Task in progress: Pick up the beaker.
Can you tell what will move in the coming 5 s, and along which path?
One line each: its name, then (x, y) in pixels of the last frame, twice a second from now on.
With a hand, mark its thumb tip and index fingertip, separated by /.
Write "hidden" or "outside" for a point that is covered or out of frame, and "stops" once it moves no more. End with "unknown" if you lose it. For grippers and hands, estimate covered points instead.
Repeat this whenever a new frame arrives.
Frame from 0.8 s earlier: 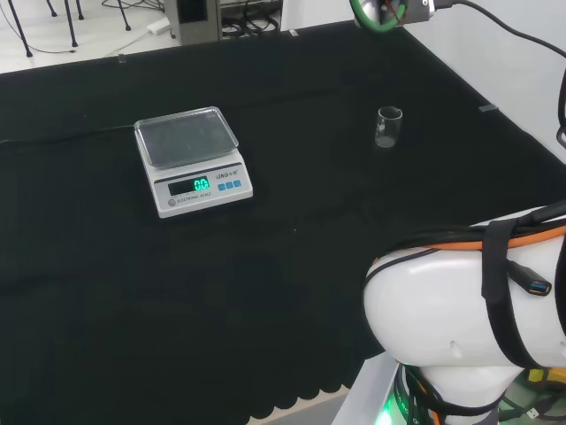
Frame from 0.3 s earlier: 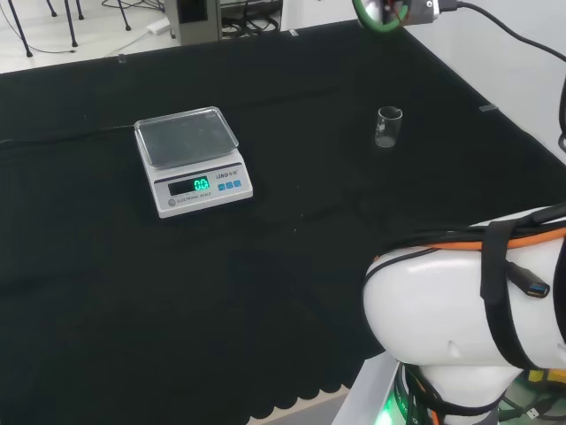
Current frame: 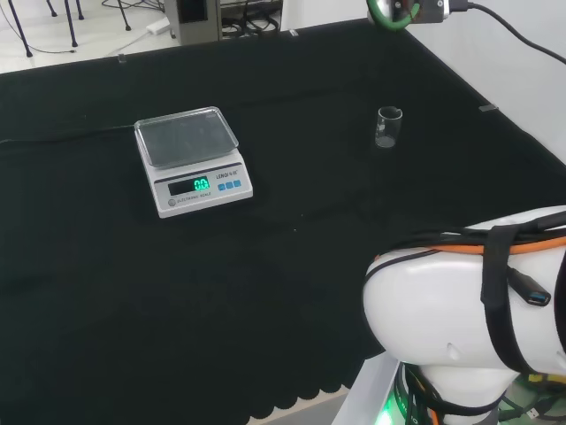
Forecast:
white five-fingered robot hand: outside (322, 12)/(382, 16) (320, 56)/(378, 55) (341, 56)/(394, 56) (351, 53)/(404, 49) (355, 57)/(407, 46) (357, 80)/(410, 67) (354, 100)/(409, 86) (350, 113)/(406, 99) (359, 115)/(410, 100) (374, 121)/(416, 107)

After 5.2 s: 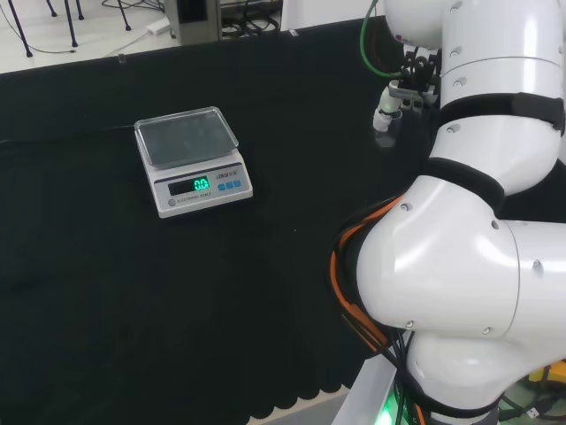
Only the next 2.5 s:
small clear glass beaker: (388, 127) (383, 127) (380, 127) (378, 130) stops
white five-fingered robot hand: (381, 127)/(417, 115) (374, 139)/(410, 127) (363, 119)/(407, 106) (361, 125)/(400, 117) (363, 132)/(394, 129) (362, 130)/(393, 127)

